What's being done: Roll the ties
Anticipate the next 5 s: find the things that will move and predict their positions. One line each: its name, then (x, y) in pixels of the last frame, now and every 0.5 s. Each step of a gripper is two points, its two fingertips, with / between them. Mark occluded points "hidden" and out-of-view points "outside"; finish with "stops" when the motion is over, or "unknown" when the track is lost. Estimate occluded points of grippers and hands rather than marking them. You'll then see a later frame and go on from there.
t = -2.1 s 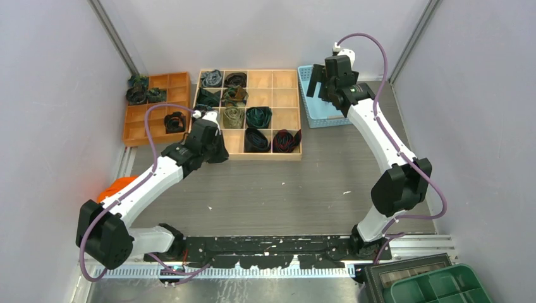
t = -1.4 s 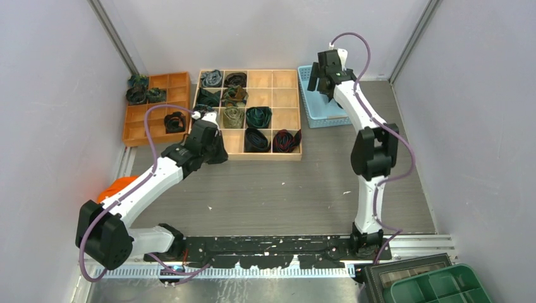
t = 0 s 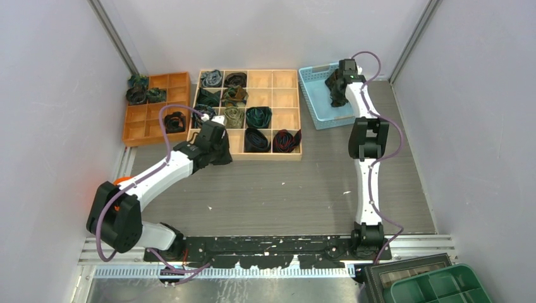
brown patterned tie: (337, 88) (352, 52) (283, 161) (272, 200) (274, 207) (273, 207) (272, 208) (282, 196) (303, 181) (307, 180) (313, 179)
robot's left gripper: (230, 158)/(230, 158) (221, 152)/(221, 152) (203, 157)/(203, 157) (205, 173)/(205, 173) (222, 184)/(222, 184) (220, 181)/(220, 181) (215, 181)/(215, 181) (227, 181)/(227, 181) (254, 190)/(254, 190) (263, 187)/(263, 187) (261, 182)/(261, 182)
robot's right gripper: (333, 100)/(334, 100) (340, 60)/(341, 61) (279, 159)/(281, 159) (262, 199)/(270, 200) (264, 172)/(283, 170) (261, 198)/(277, 193) (263, 201)/(263, 201) (272, 170)/(273, 170) (326, 171)/(337, 174) (318, 172)/(321, 172) (322, 173)/(323, 173)

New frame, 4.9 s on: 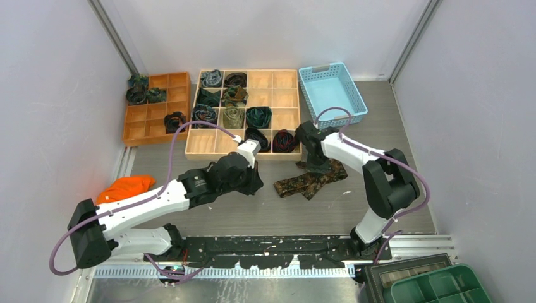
brown patterned tie: (312, 179) (322, 177) (322, 177) (321, 177) (314, 179) (302, 182) (290, 185) (284, 186) (282, 186) (286, 184) (295, 180)
robot's left gripper: (261, 183)/(261, 183) (258, 182)/(258, 182) (246, 177)/(246, 177) (239, 175)/(239, 175) (236, 178)/(236, 178) (200, 160)/(200, 160) (170, 159)/(170, 159) (204, 166)/(204, 166) (236, 178)/(236, 178) (236, 193)/(236, 193) (233, 197)/(233, 197)
robot's right gripper: (317, 175)/(319, 175) (343, 166)/(346, 167) (309, 185)/(320, 186) (312, 195)/(323, 196) (320, 196)/(320, 196) (264, 185)/(265, 185) (208, 211)/(215, 208) (246, 175)/(261, 171) (304, 172)/(311, 171) (313, 173)/(315, 173) (328, 168)/(331, 169)

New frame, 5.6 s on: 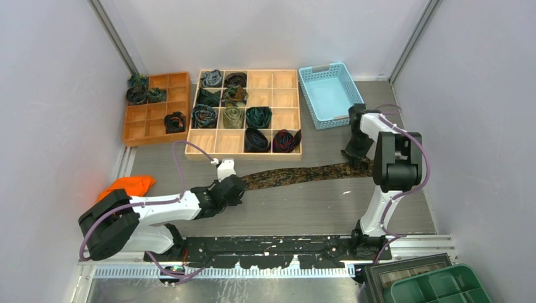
brown patterned tie: (306, 174) (308, 174) (310, 173) (312, 173) (312, 173) (313, 173) (315, 173) (316, 173) (318, 174) stops
robot's left gripper: (236, 193)/(236, 193) (237, 191)/(237, 191) (234, 191)/(234, 191) (232, 192)/(232, 192) (230, 193)/(230, 193) (228, 192)/(228, 192) (224, 194)/(224, 194) (214, 177)/(214, 177) (211, 177)/(211, 177) (222, 183)/(222, 183) (223, 182)/(223, 182)
robot's right gripper: (353, 164)/(356, 166) (366, 162)/(369, 164) (385, 167)/(388, 170) (377, 146)/(378, 147) (355, 147)/(356, 148) (375, 156)/(375, 156) (403, 164)/(403, 164) (332, 142)/(333, 142) (288, 163)/(288, 163) (283, 166)/(283, 166) (283, 180)/(283, 180)

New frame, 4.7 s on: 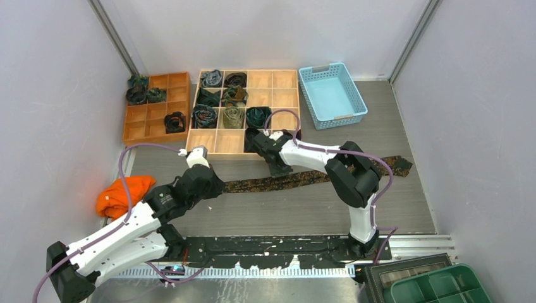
robot's left gripper: (222, 183)/(222, 183) (221, 182)/(221, 182) (218, 183)/(218, 183) (192, 175)/(192, 175) (143, 172)/(143, 172) (136, 176)/(136, 176) (140, 178)/(140, 178) (160, 171)/(160, 171) (201, 166)/(201, 166) (218, 176)/(218, 176) (217, 185)/(217, 185)
robot's right gripper: (283, 175)/(283, 175) (286, 179)/(286, 179) (289, 185)/(289, 185) (279, 184)/(287, 182) (229, 200)/(248, 190) (220, 204)/(231, 198) (227, 202)/(228, 201) (219, 195)/(220, 195) (244, 194)/(245, 194) (250, 193)/(254, 193) (256, 192)/(262, 191)

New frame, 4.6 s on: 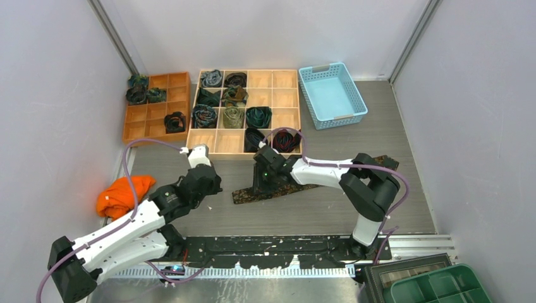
robot's left gripper: (219, 178)/(219, 178) (211, 183)/(211, 183) (178, 175)/(178, 175) (170, 180)/(170, 180) (174, 178)/(174, 178) (192, 168)/(192, 168) (210, 161)/(210, 161) (221, 162)/(221, 162) (226, 166)/(226, 166) (223, 172)/(223, 172) (189, 170)/(189, 170)
robot's right gripper: (252, 193)/(258, 193) (255, 191)/(261, 190) (230, 192)/(240, 188) (235, 200)/(245, 194) (241, 196)/(245, 195) (239, 190)/(242, 190) (247, 193)/(250, 194) (257, 190)/(260, 191) (265, 188)/(273, 190) (264, 192)/(269, 192) (254, 186)/(264, 183)

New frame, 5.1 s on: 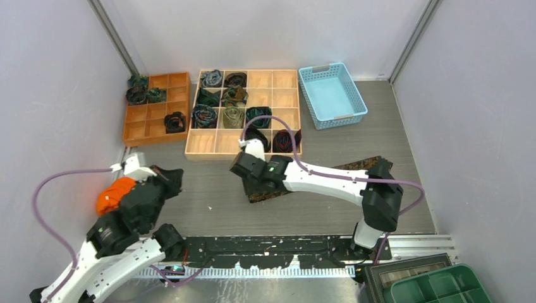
robot's left gripper: (181, 169)/(181, 169) (171, 172)/(171, 172) (170, 172)/(170, 172) (177, 169)/(177, 169) (191, 162)/(191, 162) (209, 158)/(209, 158) (220, 161)/(220, 161) (232, 170)/(232, 170) (247, 170)/(247, 170) (257, 174)/(257, 174) (261, 181)/(261, 181)
robot's right gripper: (249, 187)/(260, 184) (245, 198)/(258, 191) (249, 198)/(259, 194) (253, 193)/(257, 192) (248, 192)/(251, 192) (259, 187)/(261, 188) (269, 189)/(275, 190) (274, 187)/(282, 188) (271, 189)/(285, 188) (278, 201)/(278, 201) (270, 206)/(270, 206)

